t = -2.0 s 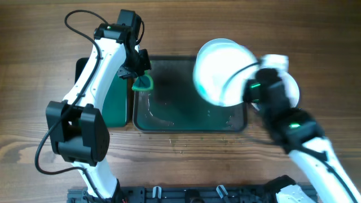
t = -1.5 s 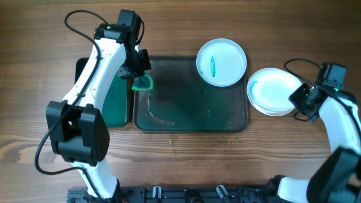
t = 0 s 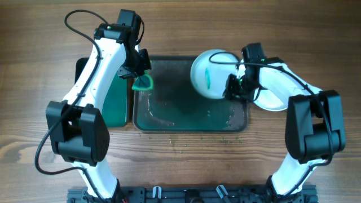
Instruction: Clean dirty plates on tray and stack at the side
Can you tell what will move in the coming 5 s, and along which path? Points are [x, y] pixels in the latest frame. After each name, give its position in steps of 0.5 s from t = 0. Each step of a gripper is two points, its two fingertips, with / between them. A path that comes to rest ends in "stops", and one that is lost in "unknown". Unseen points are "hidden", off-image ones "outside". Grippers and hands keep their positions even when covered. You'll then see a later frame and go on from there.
green sponge: [143, 82] [143, 82] [143, 81] [145, 81] [162, 96] [180, 105] [167, 93] [174, 102] [173, 104] [176, 101] [175, 97]
white plate: [215, 74] [211, 81] [201, 88] [187, 94] [176, 94] [174, 95] stops
robot's left gripper: [140, 74]/[141, 74] [141, 74]/[141, 74] [141, 73]/[141, 73] [142, 72]/[142, 72] [163, 87]/[163, 87] [188, 103]/[188, 103] [162, 83]/[162, 83] [170, 111]/[170, 111] [177, 100]/[177, 100] [159, 97]/[159, 97] [182, 90]/[182, 90]
robot's right gripper: [223, 96]/[229, 99] [227, 89]/[239, 89] [224, 80]/[232, 78] [208, 95]/[208, 95] [197, 98]/[198, 98] stops

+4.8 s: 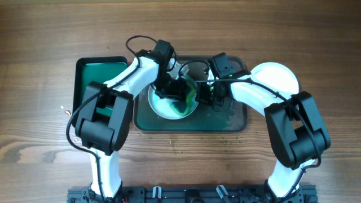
green sponge: [183, 102] [166, 92] [164, 105] [166, 107] [168, 109] [167, 104] [153, 76] [167, 81] stops
white plate: [173, 96] [173, 94] [172, 100] [172, 100] [171, 101] [173, 101] [185, 99] [218, 82] [227, 72] [243, 75] [258, 77]
robot's left gripper: [184, 99]/[184, 99] [159, 85]/[159, 85] [167, 101]/[167, 101] [181, 89]/[181, 89] [148, 100]/[148, 100] [175, 102]/[175, 102] [152, 73]/[152, 73] [166, 78]/[166, 77] stops
robot's right gripper: [196, 99]/[197, 99] [196, 99]/[196, 99] [196, 100]/[196, 100] [196, 99]/[196, 99] [194, 100]/[194, 100] [195, 100]/[195, 100] [209, 100]/[210, 100] [244, 83]/[244, 83] [248, 75]/[248, 75] [248, 70]/[248, 70] [243, 85]/[243, 85]

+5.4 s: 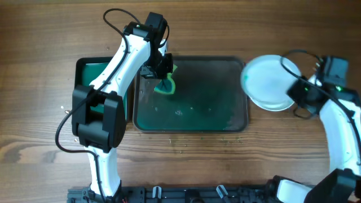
green sponge: [166, 82] [166, 81] [158, 82] [129, 86] [105, 89] stops
white plate: [270, 80] [271, 82] [271, 84] stops
robot's left gripper: [165, 77]/[165, 77] [165, 77]/[165, 77] [165, 77]/[165, 77] [110, 74]/[111, 74] [93, 87]/[104, 84] [84, 81]/[102, 76] [87, 82]/[114, 73] stops
robot's right gripper: [294, 93]/[294, 93] [290, 98]/[291, 99] [289, 89]/[294, 94] [256, 78]/[265, 82] [236, 79]/[245, 81] [237, 82]/[247, 84] [247, 77]/[270, 77] [259, 91]/[288, 89] [246, 110]/[278, 91] [242, 113]/[272, 99] [247, 109]/[276, 101]

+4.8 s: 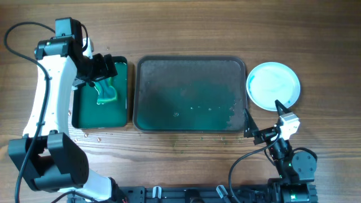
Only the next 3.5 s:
robot's left gripper: [87, 82]/[114, 73] [87, 82]/[114, 73] [82, 59]/[112, 51] [93, 81]/[123, 80] [99, 104]/[128, 105] [97, 108]/[126, 108] stops

